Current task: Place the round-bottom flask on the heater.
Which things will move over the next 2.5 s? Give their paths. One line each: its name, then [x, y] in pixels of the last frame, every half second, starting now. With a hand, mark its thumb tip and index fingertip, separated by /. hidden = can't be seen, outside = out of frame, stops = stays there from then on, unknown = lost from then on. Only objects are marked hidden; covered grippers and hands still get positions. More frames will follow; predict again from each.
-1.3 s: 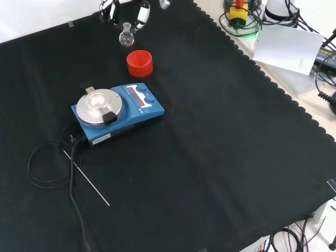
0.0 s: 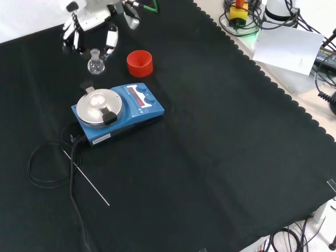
clear glass round-bottom flask: [96, 63] [92, 80] [93, 90] [94, 93] [94, 95] [95, 96]
white five-fingered robot hand: [101, 58]/[88, 56] [97, 76]/[83, 74] [99, 86]/[85, 85] [99, 88]/[85, 87] [99, 89]/[84, 89] [100, 88]/[71, 87]

